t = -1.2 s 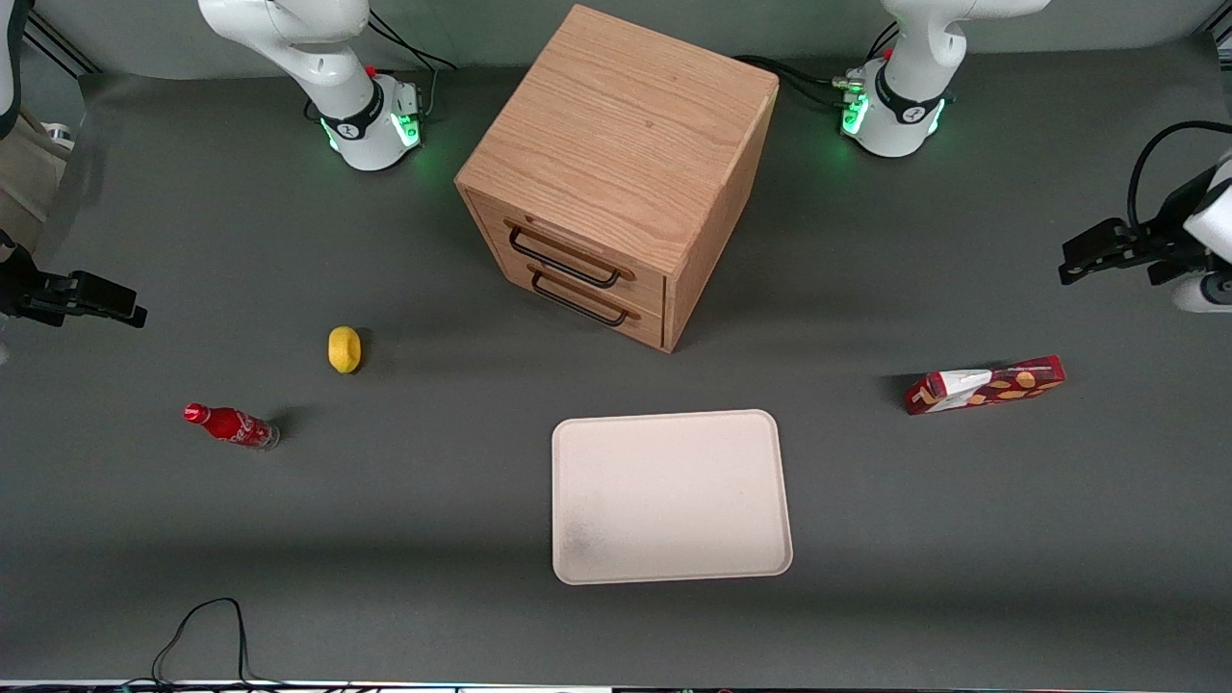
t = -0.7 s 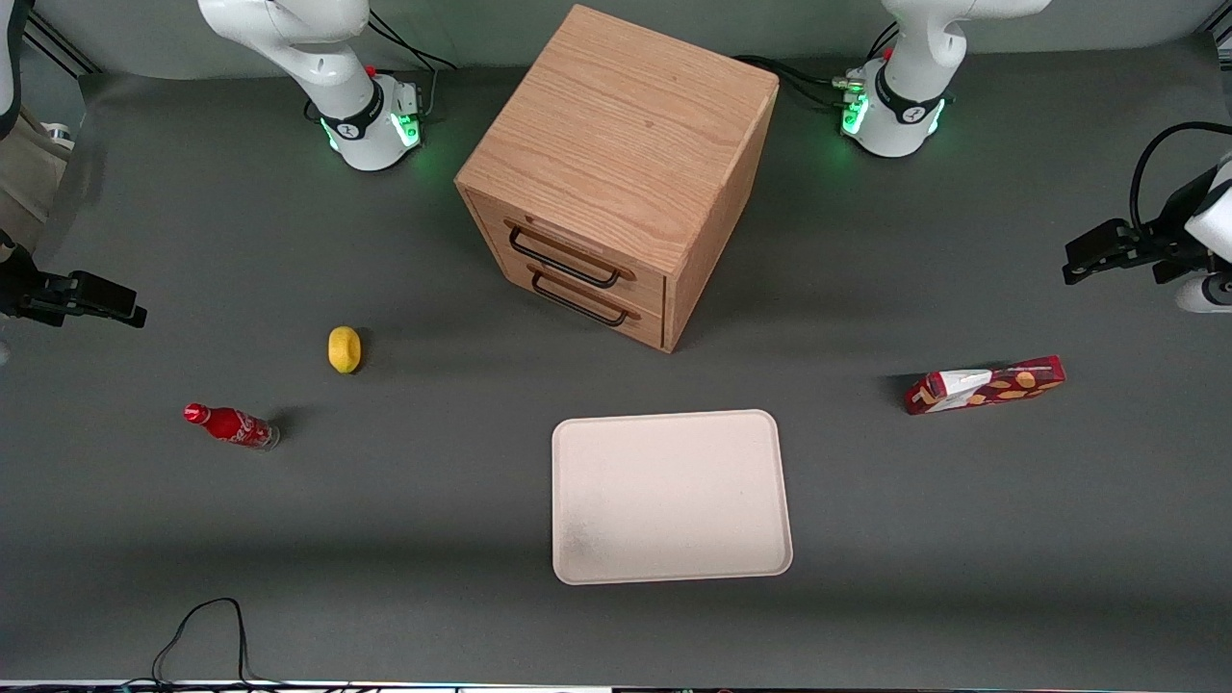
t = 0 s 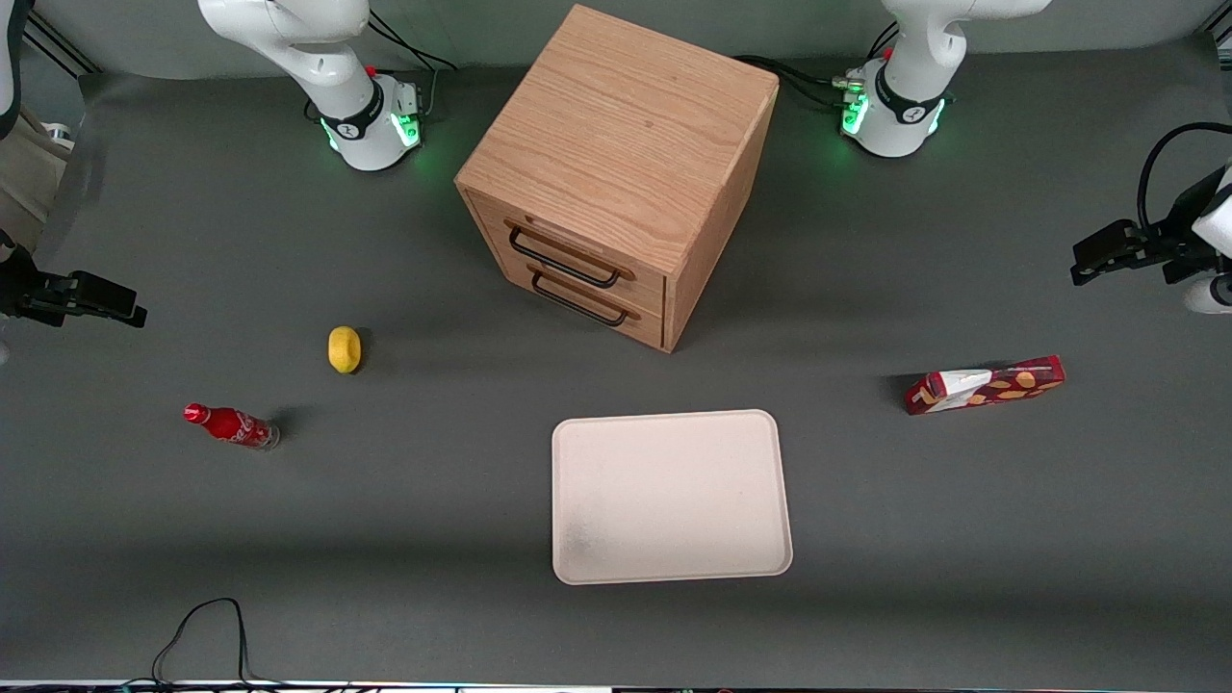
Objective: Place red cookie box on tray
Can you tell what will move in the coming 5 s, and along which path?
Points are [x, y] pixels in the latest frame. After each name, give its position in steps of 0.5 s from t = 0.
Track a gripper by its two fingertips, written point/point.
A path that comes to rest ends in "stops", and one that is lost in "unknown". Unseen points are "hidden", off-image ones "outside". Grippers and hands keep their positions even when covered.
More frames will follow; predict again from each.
gripper: [1076, 278]/[1162, 276] [1072, 275]/[1157, 277] [1071, 269]/[1158, 282] [1131, 260]/[1198, 319] [1147, 266]/[1175, 338] [1074, 309]/[1088, 371] [1022, 326]/[1037, 380] [1004, 343]/[1019, 394] [994, 352]/[1009, 401] [988, 358]/[1002, 402] [990, 380]/[991, 384]

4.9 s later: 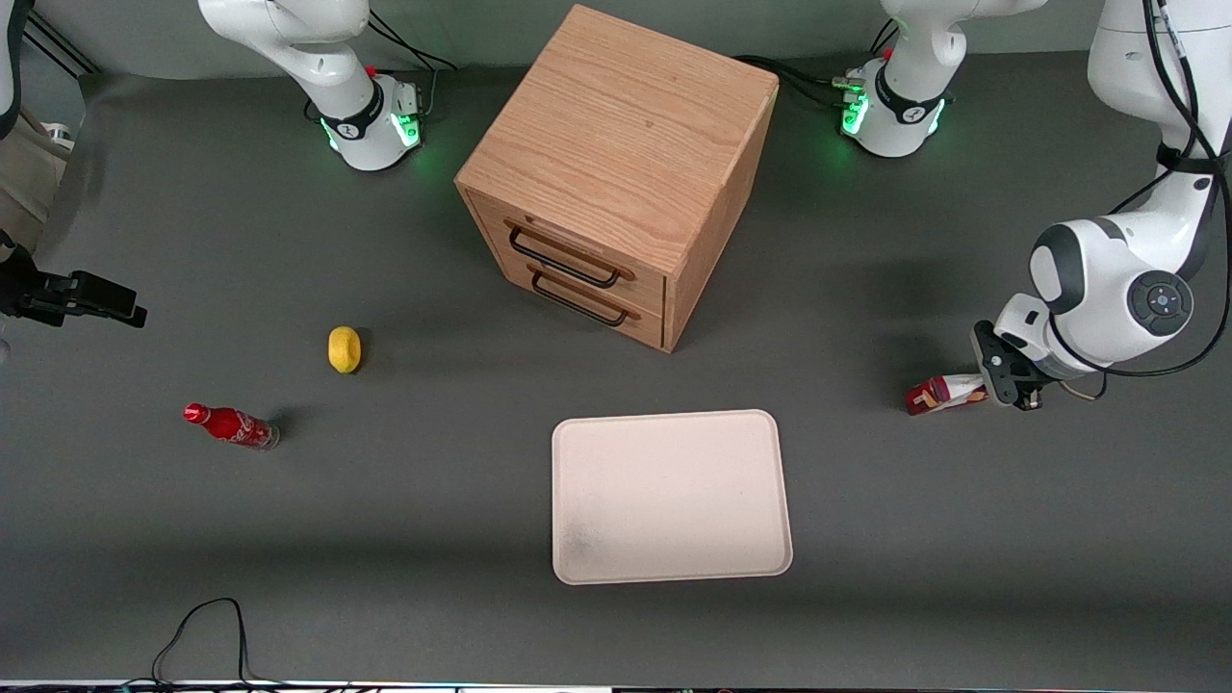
red cookie box: [986, 385] [1035, 375] [1084, 365] [1046, 377] [907, 414] [818, 454] [764, 493] stops
gripper: [989, 378]/[991, 386] [1006, 376]/[1006, 378] [1120, 346]/[1121, 349] [1093, 354]/[1096, 357] [915, 390]/[918, 391] [768, 465]/[771, 465] [756, 487]/[759, 487] [763, 492]/[766, 492] [750, 495]/[788, 492] [778, 484]/[838, 478] [890, 402]/[964, 398]

